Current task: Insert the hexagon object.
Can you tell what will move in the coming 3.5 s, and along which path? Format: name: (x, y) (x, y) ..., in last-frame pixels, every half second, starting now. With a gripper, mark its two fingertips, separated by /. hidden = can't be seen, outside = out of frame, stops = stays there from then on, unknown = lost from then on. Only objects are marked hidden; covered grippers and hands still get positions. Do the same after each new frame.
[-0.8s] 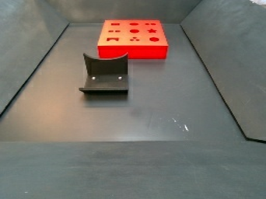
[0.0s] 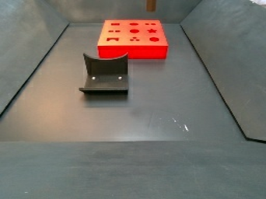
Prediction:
brown hexagonal peg: (151, 5) (148, 9) (153, 18) (157, 19) (156, 23) (157, 25) (158, 26) (158, 27)
robot gripper: outside outside (147, 14)/(159, 15) (151, 15)/(164, 15) (150, 20)/(162, 21) (151, 21)/(163, 23) (152, 23)/(164, 25) (153, 25)/(165, 27)

